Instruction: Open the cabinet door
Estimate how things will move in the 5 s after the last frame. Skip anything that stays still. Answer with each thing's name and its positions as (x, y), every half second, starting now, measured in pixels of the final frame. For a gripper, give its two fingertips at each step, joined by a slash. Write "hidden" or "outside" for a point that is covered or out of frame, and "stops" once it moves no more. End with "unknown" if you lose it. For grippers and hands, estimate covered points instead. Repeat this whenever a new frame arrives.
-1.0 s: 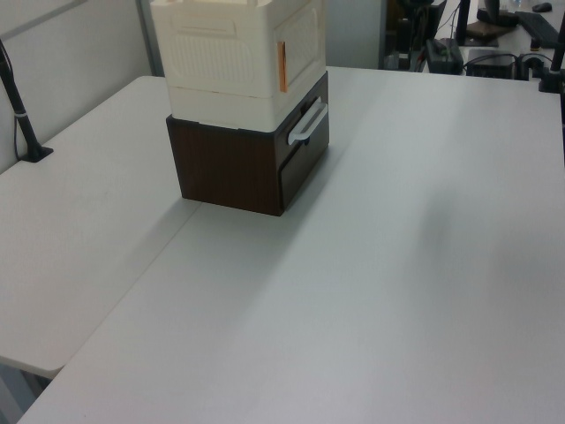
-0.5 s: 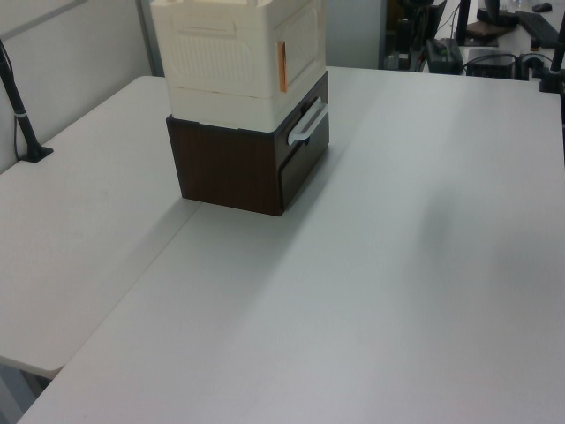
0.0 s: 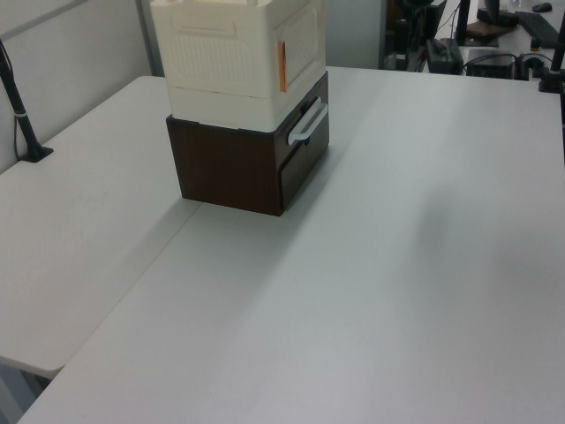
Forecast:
cream cabinet door with orange handle: (299, 45) (299, 45) (299, 45) (299, 45) (299, 45) (299, 45) (299, 45) (300, 45) (308, 46) (326, 45) (339, 44)
gripper: (413, 49)/(403, 67) (378, 49)/(366, 67) (329, 40)/(311, 55) (306, 38)/(287, 54) (297, 43)/(282, 58) (292, 49)/(280, 61) (289, 53)/(282, 60) (285, 57)/(282, 60) (298, 58)/(294, 62) (352, 52)/(340, 67) outside/(372, 10)

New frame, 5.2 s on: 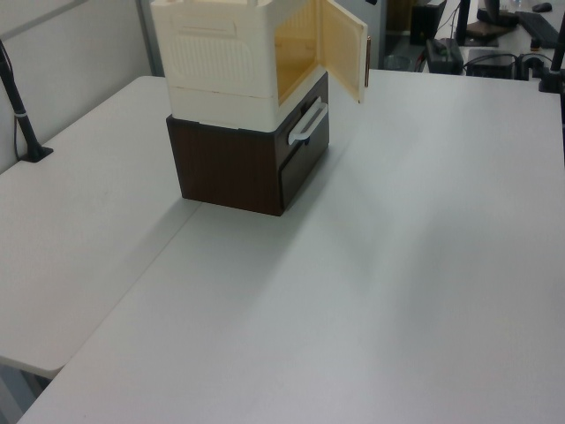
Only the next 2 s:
cream cabinet door with orange handle: (343, 44) (345, 43) (353, 42) (378, 26) (380, 25)
gripper: outside (341, 7)/(329, 24) (345, 36)/(333, 55) (376, 34)/(367, 53) (392, 55)/(383, 75)

